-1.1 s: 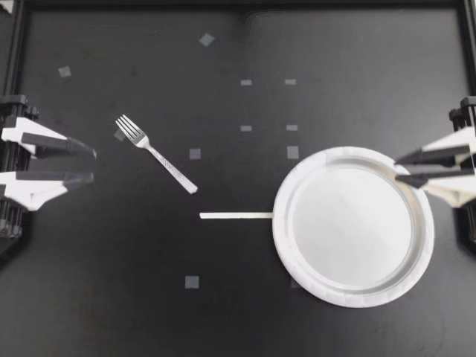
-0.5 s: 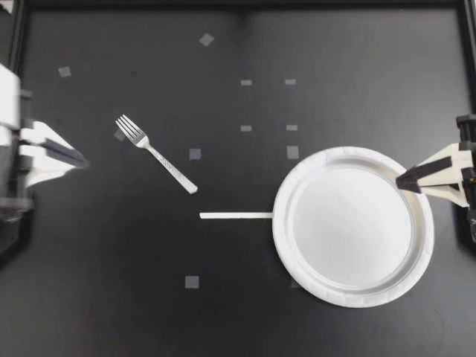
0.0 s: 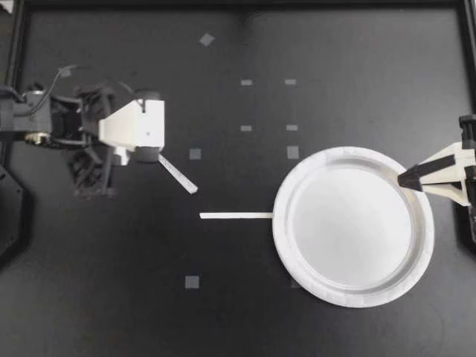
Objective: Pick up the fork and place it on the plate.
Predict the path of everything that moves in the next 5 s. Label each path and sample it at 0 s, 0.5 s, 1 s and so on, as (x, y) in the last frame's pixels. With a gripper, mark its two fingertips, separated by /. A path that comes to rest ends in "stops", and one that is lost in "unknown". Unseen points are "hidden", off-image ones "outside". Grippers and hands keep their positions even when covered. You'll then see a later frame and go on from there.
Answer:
silver fork: (155, 154) (155, 154) (155, 154) (155, 154) (155, 154) (159, 154) (189, 152) (232, 145) (266, 128) (300, 124) (308, 124)
robot's left gripper: (124, 146)/(124, 156) (137, 127)/(118, 165) (155, 129)/(138, 164) (157, 132)/(140, 165) (157, 139)/(144, 164) (156, 141)/(148, 157) (159, 130)/(158, 132) (229, 148)/(228, 150) (260, 122)/(260, 124) (292, 117)/(293, 119) (299, 117)/(299, 119)
robot's right gripper: (408, 176)/(408, 175) (408, 175)/(408, 174) (412, 174)/(412, 173) (411, 175)/(411, 174) (411, 176)/(411, 175) (411, 176)/(411, 175) (410, 172)/(410, 171) (403, 164)/(403, 162) (372, 182)/(376, 128) (342, 182)/(348, 132) (346, 181)/(355, 130)

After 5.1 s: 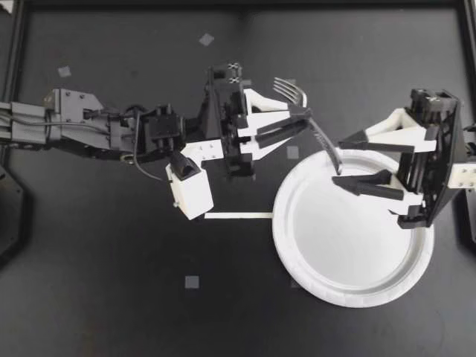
silver fork: (309, 123) (314, 123) (314, 132) (335, 138) (373, 176) (410, 206) (433, 204) (413, 174) (411, 177) (401, 173) (393, 168)
robot's left gripper: (302, 117)/(302, 119) (306, 116)/(306, 118) (306, 117)/(306, 126) (306, 105)/(305, 166) (267, 113)/(272, 178) (266, 113)/(272, 179) (270, 145)/(269, 211) (270, 221)/(261, 284) (270, 263)/(257, 327) (260, 301)/outside (254, 305)/outside
robot's right gripper: (343, 182)/(352, 131) (340, 166)/(342, 152) (340, 165)/(342, 155) (350, 144)/(352, 133) (393, 124)/(393, 117) (414, 148)/(417, 146) (421, 149)/(426, 148) (418, 111)/(424, 112) (408, 121)/(414, 121) (387, 114)/(393, 114) (384, 116)/(391, 116)

